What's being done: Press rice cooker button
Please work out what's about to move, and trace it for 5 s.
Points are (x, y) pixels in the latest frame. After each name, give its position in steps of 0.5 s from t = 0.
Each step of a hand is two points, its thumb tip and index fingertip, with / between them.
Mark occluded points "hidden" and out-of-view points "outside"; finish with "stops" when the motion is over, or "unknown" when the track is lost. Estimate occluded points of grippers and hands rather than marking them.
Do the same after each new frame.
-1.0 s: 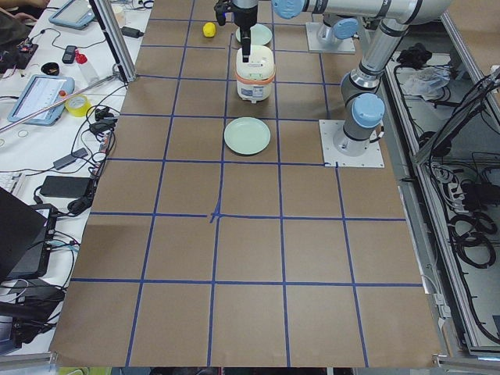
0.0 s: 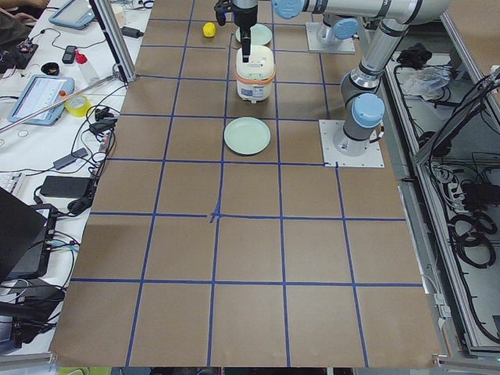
human hand: outside outside outside outside outside outside outside (472, 155)/(477, 163) (464, 102)/(468, 108) (473, 39)/(477, 42) outside

